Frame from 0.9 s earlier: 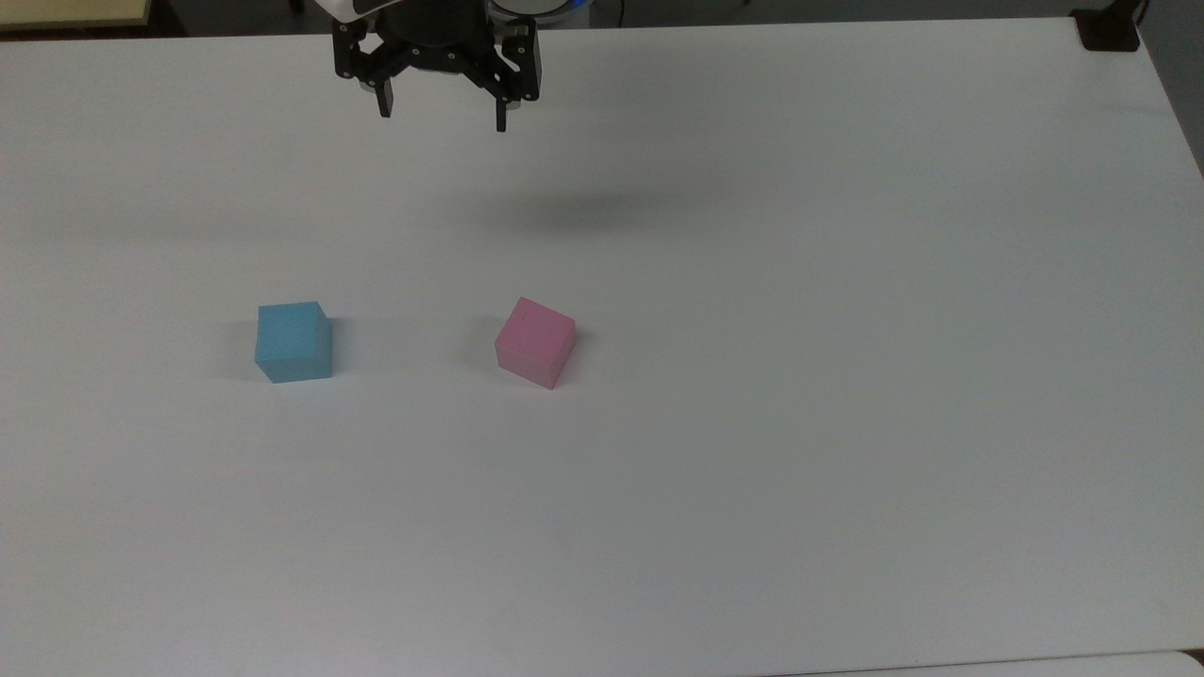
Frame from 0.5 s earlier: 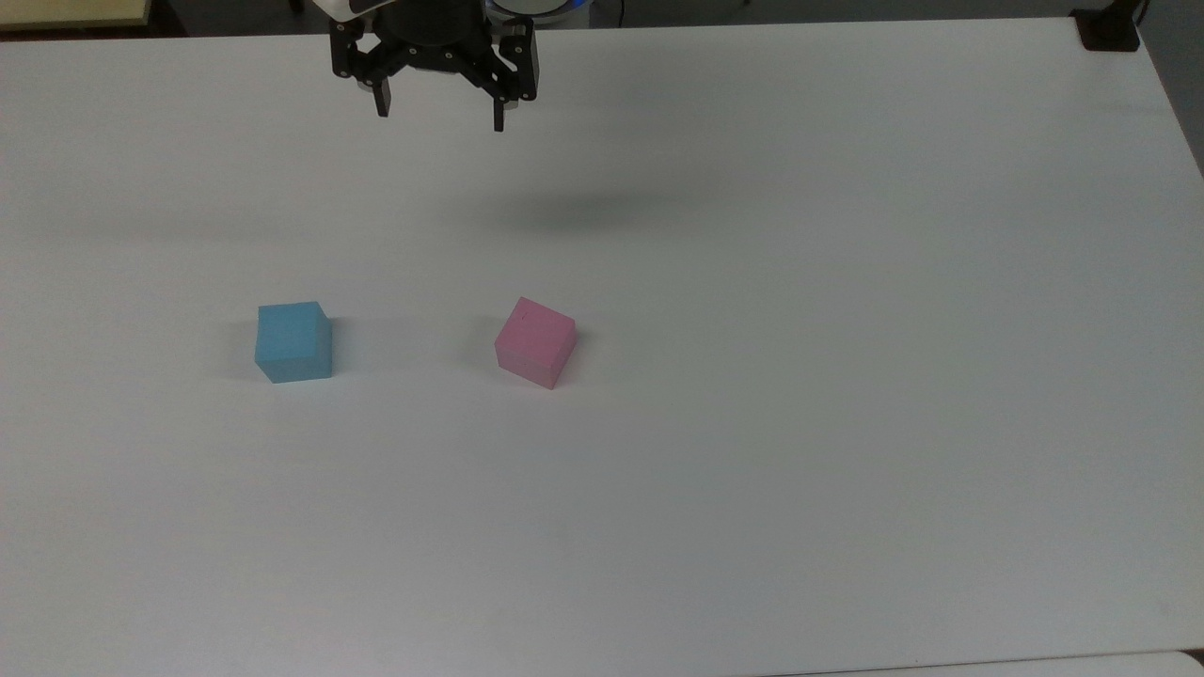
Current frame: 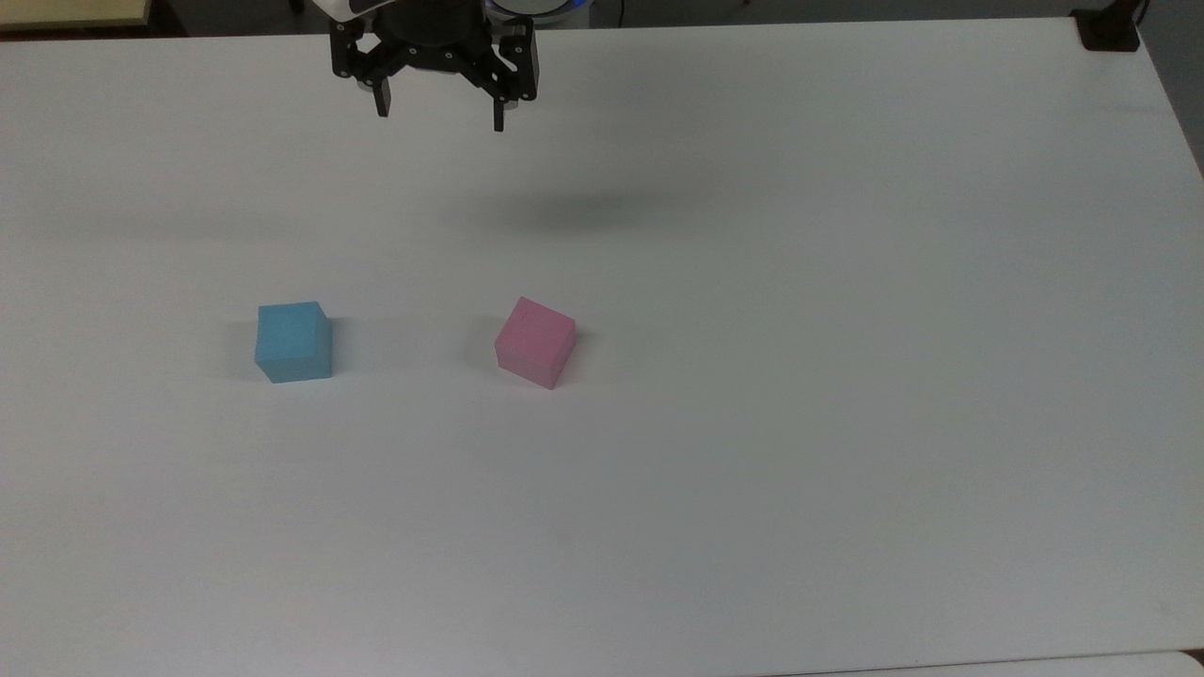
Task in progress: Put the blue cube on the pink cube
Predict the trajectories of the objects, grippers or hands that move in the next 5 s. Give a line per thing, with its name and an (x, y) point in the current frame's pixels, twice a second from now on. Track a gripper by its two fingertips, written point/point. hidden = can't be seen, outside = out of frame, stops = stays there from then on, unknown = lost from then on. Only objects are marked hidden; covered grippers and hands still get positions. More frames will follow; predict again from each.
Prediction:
blue cube: (293, 342) (293, 342) (293, 342) (293, 342) (293, 342) (291, 342) (354, 332) (454, 318) (525, 313) stops
gripper: (391, 110)/(494, 124) (383, 115)/(486, 122) (328, 182)/(428, 190) (281, 278)/(373, 291) (237, 309)/(324, 325) (251, 338)/(335, 351) (295, 349)/(347, 355) (435, 310)/(490, 311) (502, 320)/(557, 321) (476, 295)/(567, 297) (415, 129)/(517, 136)

